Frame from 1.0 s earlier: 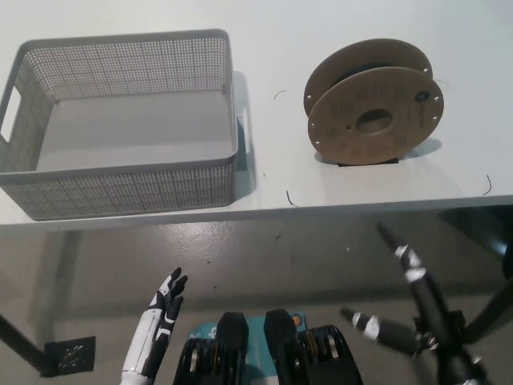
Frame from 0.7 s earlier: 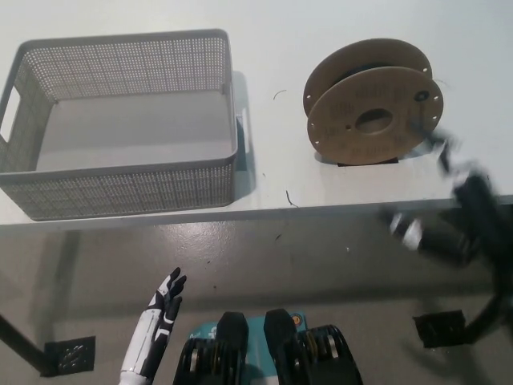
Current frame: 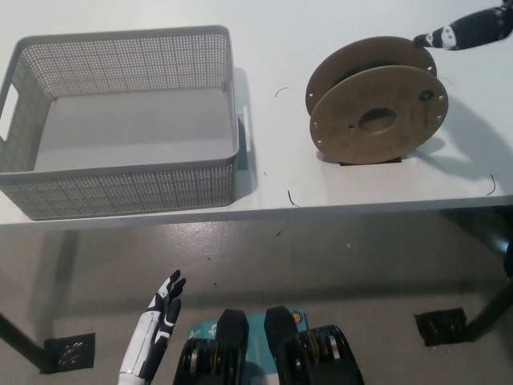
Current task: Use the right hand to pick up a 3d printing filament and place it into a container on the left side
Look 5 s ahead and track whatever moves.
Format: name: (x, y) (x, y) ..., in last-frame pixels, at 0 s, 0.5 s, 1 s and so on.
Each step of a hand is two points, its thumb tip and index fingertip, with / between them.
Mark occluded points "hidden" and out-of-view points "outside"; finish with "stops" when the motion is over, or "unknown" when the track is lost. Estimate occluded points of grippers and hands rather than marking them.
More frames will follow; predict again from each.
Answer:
brown cardboard filament spool: (375, 101) (375, 101) (375, 101) (375, 101) (375, 101) (376, 100) (375, 97) (370, 90) (363, 81) (346, 54) (326, 15)
left robot hand: (178, 300)/(184, 280) (177, 301)/(184, 280) (178, 301)/(184, 281) (179, 308)/(187, 279) (181, 310)/(188, 282) stops
right robot hand: (414, 41)/(433, 0) (400, 87)/(379, 0) (406, 67)/(374, 0) (418, 22)/(385, 0) (402, 59)/(359, 2) (384, 93)/(353, 37) (371, 96)/(353, 40) (359, 81)/(361, 34) (348, 61)/(366, 21) (350, 21)/(369, 11) (351, 0)/(358, 0)

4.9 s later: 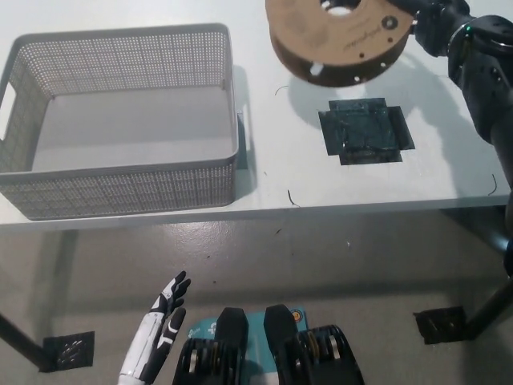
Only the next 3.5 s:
brown cardboard filament spool: (338, 19) (276, 0) (171, 29) (172, 72) (158, 116) stops
left robot hand: (182, 309)/(190, 280) (186, 310)/(194, 282) (189, 313)/(197, 283) (199, 309)/(208, 278) (207, 305)/(216, 274) (207, 304)/(216, 274) (208, 306)/(216, 277) (208, 308)/(217, 281)
right robot hand: (365, 0)/(371, 0) (297, 0)/(305, 0) (200, 0)/(215, 8) (182, 15)/(211, 5) (163, 0)/(196, 0) outside (337, 23)/(369, 0) (341, 201)/(371, 128)

